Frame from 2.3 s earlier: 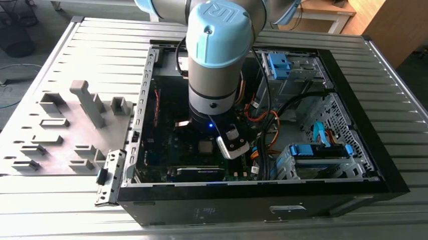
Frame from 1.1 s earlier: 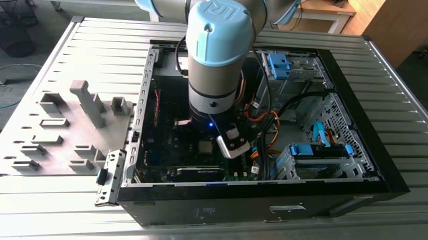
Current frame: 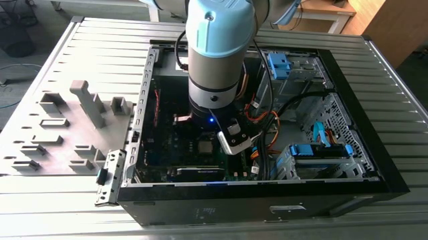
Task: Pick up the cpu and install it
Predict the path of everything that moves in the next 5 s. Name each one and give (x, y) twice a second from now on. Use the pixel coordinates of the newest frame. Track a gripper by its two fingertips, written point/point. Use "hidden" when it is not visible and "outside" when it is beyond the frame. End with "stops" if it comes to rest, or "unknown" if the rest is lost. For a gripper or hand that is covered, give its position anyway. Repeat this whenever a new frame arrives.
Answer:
gripper: (221, 145)/(200, 146) (221, 145)/(200, 146) (217, 146)/(204, 146) (213, 146)/(208, 146) (210, 146)/(210, 146) stops

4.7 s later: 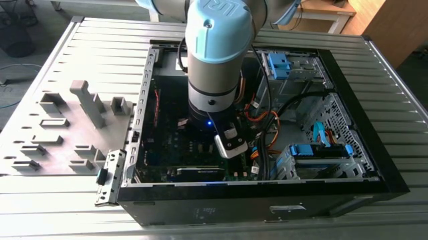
gripper: (210, 148)/(210, 148) (210, 148)/(210, 148) (210, 148)/(210, 148) (210, 148)/(210, 148) (210, 146)/(210, 146) (210, 144)/(210, 144) (211, 143)/(210, 143) (211, 138)/(211, 138) stops

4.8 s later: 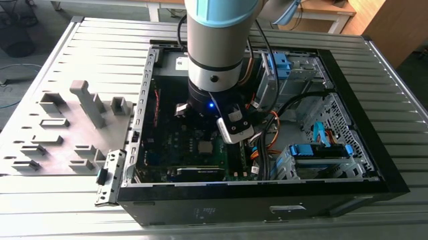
gripper: (211, 138)/(210, 138) (211, 138)/(210, 138) (211, 137)/(210, 137) (211, 137)/(210, 137) (212, 137)/(211, 137) (215, 137)/(215, 137) (219, 137)/(219, 137) stops

